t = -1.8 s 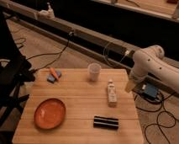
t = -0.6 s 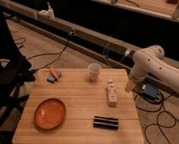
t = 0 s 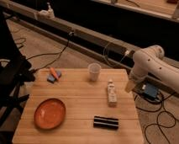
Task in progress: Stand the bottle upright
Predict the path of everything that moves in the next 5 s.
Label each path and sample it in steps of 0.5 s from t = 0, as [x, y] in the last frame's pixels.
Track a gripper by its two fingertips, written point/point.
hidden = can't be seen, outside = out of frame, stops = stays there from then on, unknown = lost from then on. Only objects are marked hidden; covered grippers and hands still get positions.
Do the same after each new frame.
clear plastic bottle with white label: [112, 94] [112, 94] [112, 94] [112, 94] [112, 94] [112, 94] [112, 94] [112, 94] [113, 95] [114, 94] [115, 89]
robot's right gripper: [128, 91]/[137, 79] [127, 89]/[137, 78] [119, 80]/[133, 76] [114, 74]/[129, 74] [113, 78]/[127, 78] [109, 78]/[123, 78] [107, 79]/[120, 79] [106, 83]/[119, 82] [108, 85]/[116, 85] [111, 84]/[112, 84] [111, 79]/[112, 79]

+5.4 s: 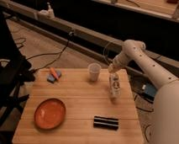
clear plastic bottle with white label: [114, 84] [113, 76] [112, 77] [113, 76] [114, 72] [115, 70] [115, 69] [115, 69] [115, 69] [116, 69] [117, 73]
robot's right gripper: [112, 73]/[113, 73] [112, 64]/[113, 64] [112, 64]/[113, 64] [112, 64]/[113, 64] [115, 60]/[116, 60] [117, 57]/[118, 57] [117, 57]/[118, 57] [117, 57]/[118, 57] [118, 55]/[119, 55] [118, 57]/[119, 57] [117, 59]/[118, 59]

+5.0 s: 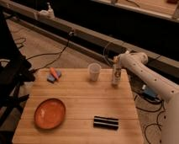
clear plastic bottle with white label: [117, 73] [116, 69] [115, 67] [116, 65] [117, 61] [119, 60] [119, 62] [116, 65] [115, 66] stops
robot's right gripper: [117, 59]/[118, 59] [119, 55]/[120, 55] [118, 53]/[119, 53] [118, 52]/[119, 52] [120, 47]/[121, 47] [121, 46]/[124, 46] [117, 48]/[129, 47] [118, 50]/[126, 50] [118, 52]/[127, 52] stops

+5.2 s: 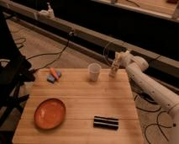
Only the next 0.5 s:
robot's right gripper: [117, 53]/[125, 53] [112, 55]/[128, 53]

